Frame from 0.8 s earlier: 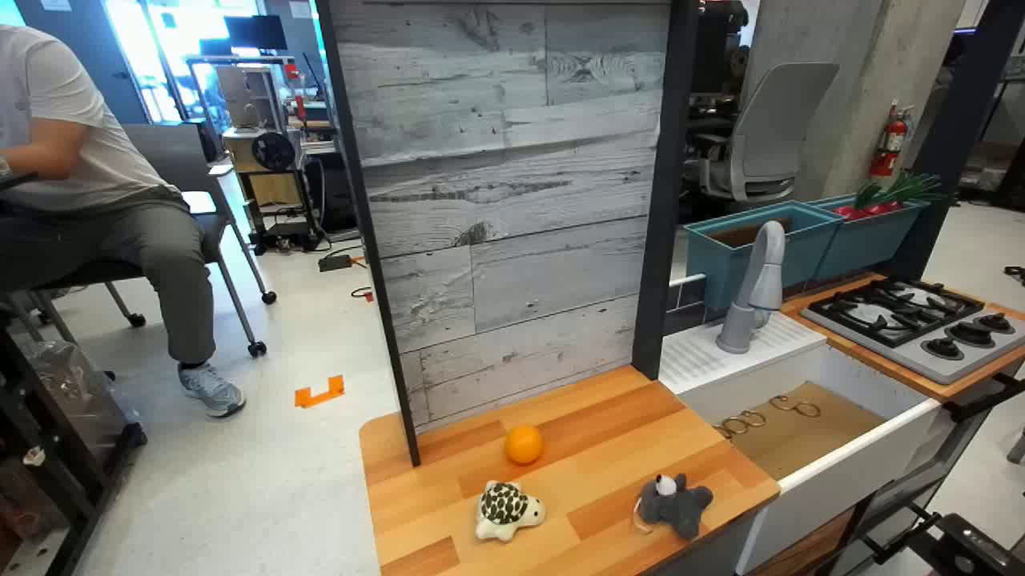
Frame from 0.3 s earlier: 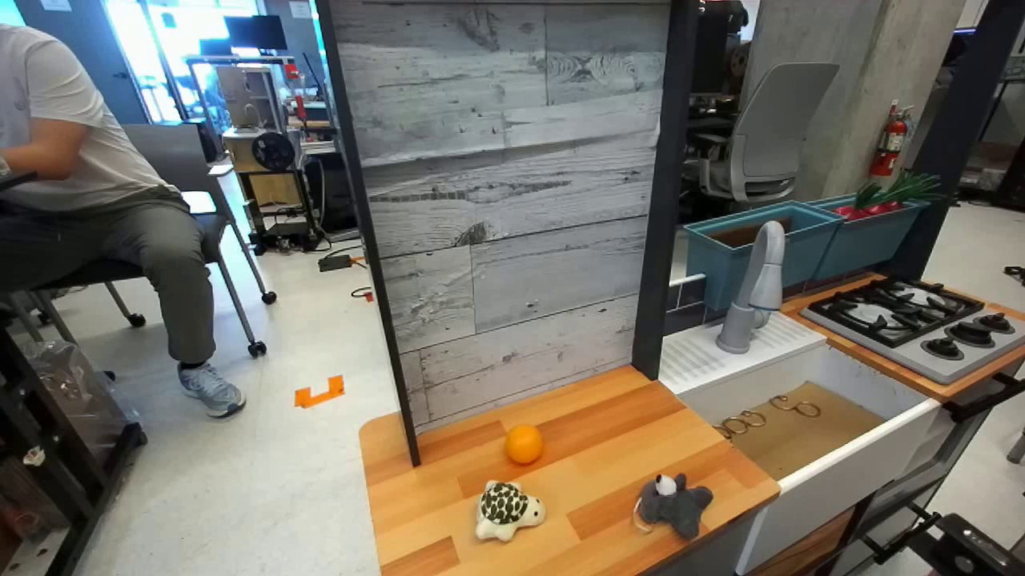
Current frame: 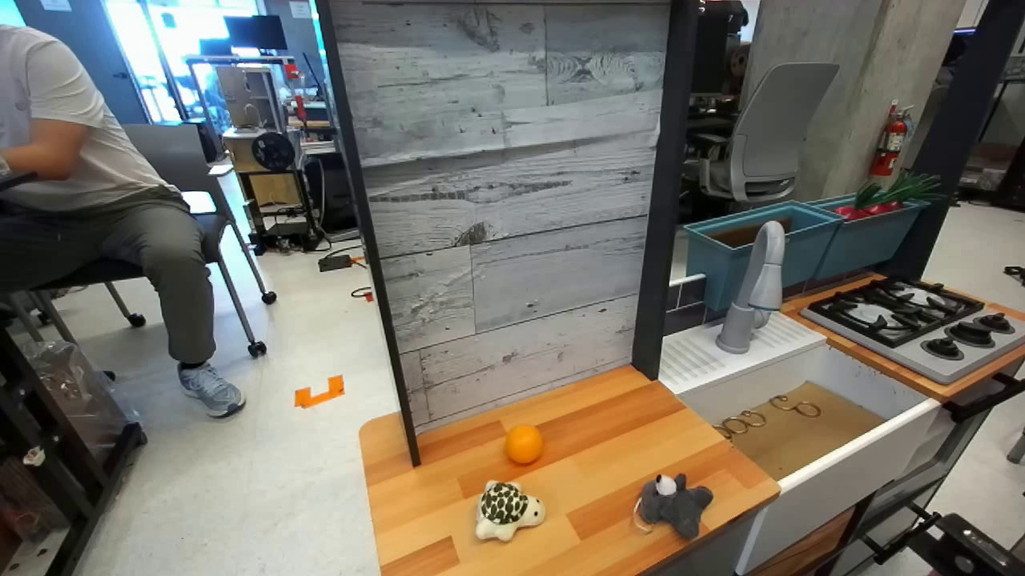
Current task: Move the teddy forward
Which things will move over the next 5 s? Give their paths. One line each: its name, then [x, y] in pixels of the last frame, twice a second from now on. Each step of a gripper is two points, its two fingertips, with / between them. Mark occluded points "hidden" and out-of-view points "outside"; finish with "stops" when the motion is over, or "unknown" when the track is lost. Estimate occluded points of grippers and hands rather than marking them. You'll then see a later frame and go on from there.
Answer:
dark gray plush teddy: [673, 506] [673, 506] [673, 506] [673, 506] [673, 506] [673, 506] [673, 506] [672, 505] [672, 505] [670, 504] [639, 460]
gripper: outside outside outside [976, 97]/[922, 131] [795, 263]/[740, 302] [728, 347]/[677, 395] [732, 411]/[696, 473] [722, 442]/[695, 508] [707, 466]/[686, 535] [686, 498]/[678, 532] [647, 467]/[644, 479]

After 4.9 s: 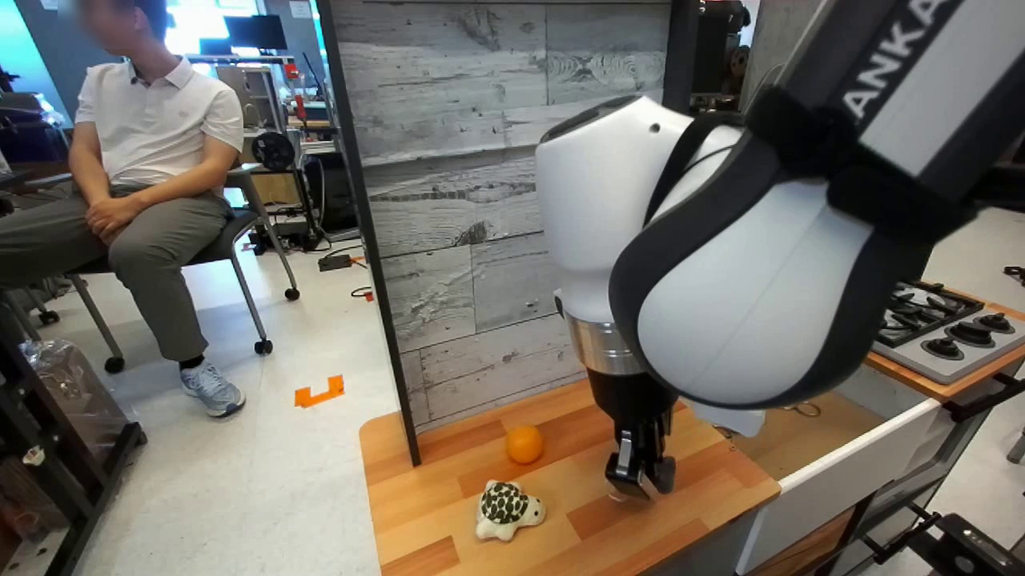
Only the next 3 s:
dark gray plush teddy: [641, 470] [630, 390] [635, 366] [641, 382] [643, 390] [649, 394] [653, 398]
gripper: [654, 479]/[651, 491] [623, 383]/[618, 392] [651, 377]/[646, 386] [659, 394]/[654, 403] [653, 379]/[634, 415] [644, 367]/[614, 422] [639, 377]/[593, 434]

